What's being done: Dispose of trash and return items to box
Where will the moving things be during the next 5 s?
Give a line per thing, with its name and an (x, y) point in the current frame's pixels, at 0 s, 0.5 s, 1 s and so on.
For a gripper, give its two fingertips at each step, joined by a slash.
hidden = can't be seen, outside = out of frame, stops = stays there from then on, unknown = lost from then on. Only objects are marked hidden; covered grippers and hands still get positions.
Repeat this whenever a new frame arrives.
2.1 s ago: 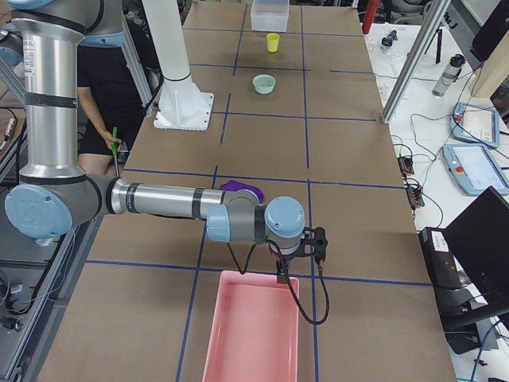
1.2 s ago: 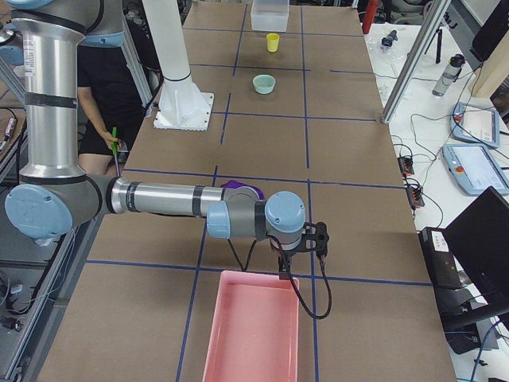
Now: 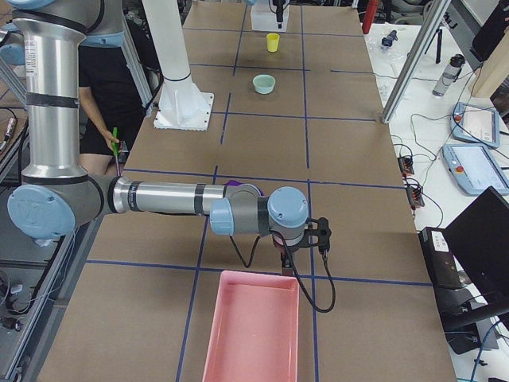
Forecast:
robot's left gripper: (281, 24)/(279, 30) (275, 33)/(273, 39) (274, 36)/(272, 42) (274, 40)/(274, 42) (273, 39)/(273, 39) (277, 25)/(277, 25) (289, 4)/(289, 5) outside outside stops
robot's right gripper: (287, 239)/(287, 268) (288, 237)/(287, 265) (289, 233)/(288, 262) (289, 231)/(289, 260) (294, 224)/(294, 252) (290, 213)/(289, 239) (276, 198)/(274, 221) (255, 178)/(252, 198) (241, 177)/(239, 195) (235, 179)/(234, 196) (233, 188)/(232, 198)

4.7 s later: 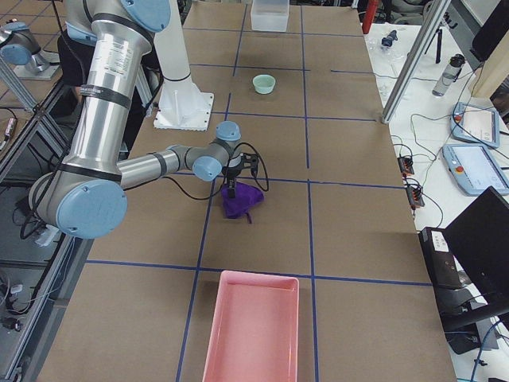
purple cloth: (241, 199) (247, 189) (253, 179) (259, 172) (264, 172) (267, 178) (269, 187) (269, 198) (266, 211) (264, 249) (263, 288)
yellow cup: hidden hidden hidden hidden (273, 5) (271, 8) (269, 14) stops
robot's left gripper: outside outside outside outside (272, 5)/(272, 5) (270, 13)/(270, 13) (271, 15)/(269, 17) (275, 9)/(269, 14) outside outside (287, 9)/(284, 15)
robot's right gripper: (234, 181)/(233, 198) (234, 192)/(234, 196) (241, 181)/(241, 182) (249, 161)/(249, 163) (257, 164)/(256, 166) (260, 177)/(260, 178) (260, 181)/(260, 183) (258, 187)/(258, 189) (254, 202)/(254, 204) (248, 241)/(249, 242) (248, 292)/(249, 294)

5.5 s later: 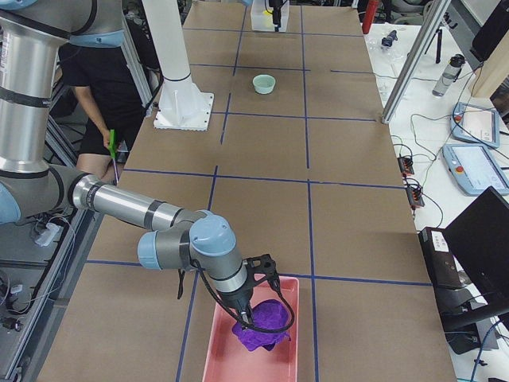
purple cloth: (262, 326) (257, 333) stops
mint green bowl: (264, 84) (264, 84) (264, 84) (264, 84) (264, 84) (265, 83) (273, 68) (281, 52) (290, 36) (294, 26) hidden
robot's left gripper: (279, 30)/(276, 34) (273, 46)/(272, 49) (269, 62)/(269, 66) (265, 74)/(266, 80) (263, 80)/(264, 84) (263, 81)/(263, 81) (269, 66)/(269, 66) (281, 49)/(281, 49) (289, 33)/(289, 33) (299, 8)/(299, 8) outside
robot's right gripper: (251, 322)/(251, 325) (252, 298)/(256, 324) (267, 248)/(268, 278) (272, 226)/(272, 253) (273, 226)/(274, 253) (273, 227)/(274, 254) (271, 242)/(270, 270) (276, 230)/(275, 258) (277, 225)/(276, 253) stops

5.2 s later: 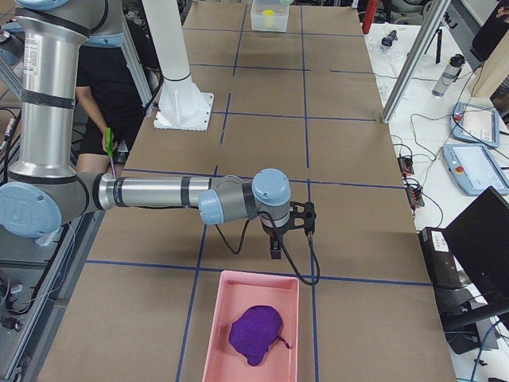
robot's left gripper: outside outside outside outside outside outside outside/(290, 2) stops
robot's right gripper: (279, 226)/(278, 253) (279, 226)/(278, 253) (279, 226)/(278, 253) (279, 226)/(278, 253) (279, 225)/(278, 252) (279, 224)/(279, 252) (279, 225)/(278, 252) (278, 227)/(277, 254) (274, 231)/(272, 258) (270, 232)/(267, 260) (271, 230)/(268, 258)

